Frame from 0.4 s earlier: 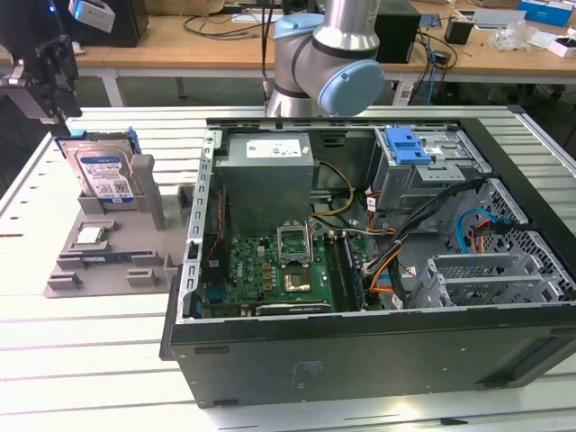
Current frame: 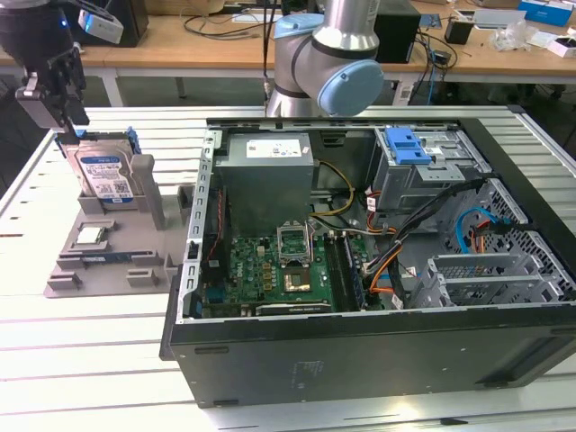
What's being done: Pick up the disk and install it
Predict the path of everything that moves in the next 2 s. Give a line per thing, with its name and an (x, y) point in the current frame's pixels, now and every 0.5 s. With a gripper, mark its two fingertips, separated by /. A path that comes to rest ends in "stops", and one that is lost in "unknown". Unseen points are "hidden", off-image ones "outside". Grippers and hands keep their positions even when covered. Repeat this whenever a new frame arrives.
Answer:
robot gripper: (70, 145)/(83, 125) (74, 148)/(86, 129) (77, 154)/(89, 136) (80, 160)/(91, 141) (83, 164)/(94, 146)

